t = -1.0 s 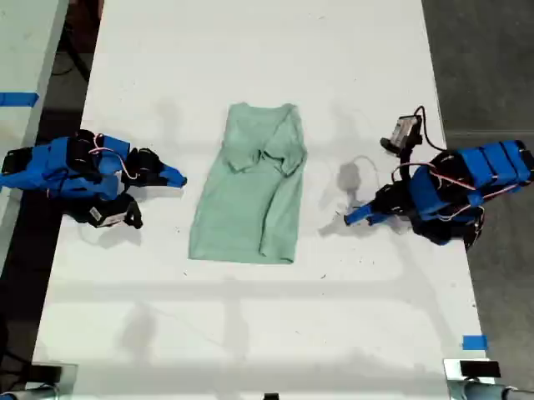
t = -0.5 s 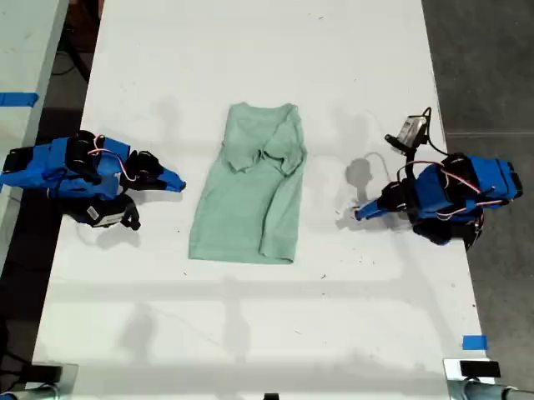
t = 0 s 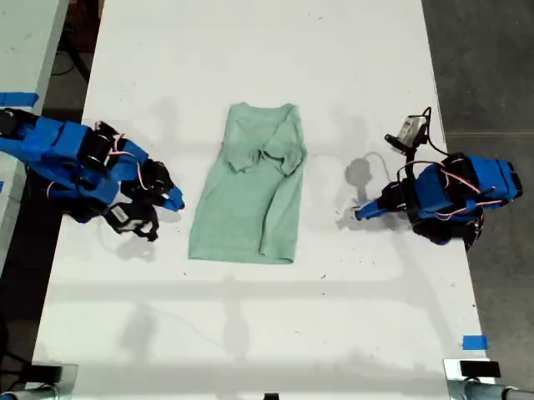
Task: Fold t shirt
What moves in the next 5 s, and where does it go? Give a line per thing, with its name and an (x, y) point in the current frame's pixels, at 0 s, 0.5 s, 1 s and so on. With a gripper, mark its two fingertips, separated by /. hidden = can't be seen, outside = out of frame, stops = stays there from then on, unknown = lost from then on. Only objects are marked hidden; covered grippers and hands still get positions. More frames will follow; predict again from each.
left gripper: (184, 205)/(178, 209) (206, 224)/(181, 230) (207, 226)/(185, 231) (208, 227)/(189, 231) (209, 229)/(193, 232) (202, 226)/(196, 228) (224, 223)/(220, 225) (253, 230)/(242, 232) (268, 229)/(241, 232) (229, 206)/(202, 212) (199, 197)/(179, 208)

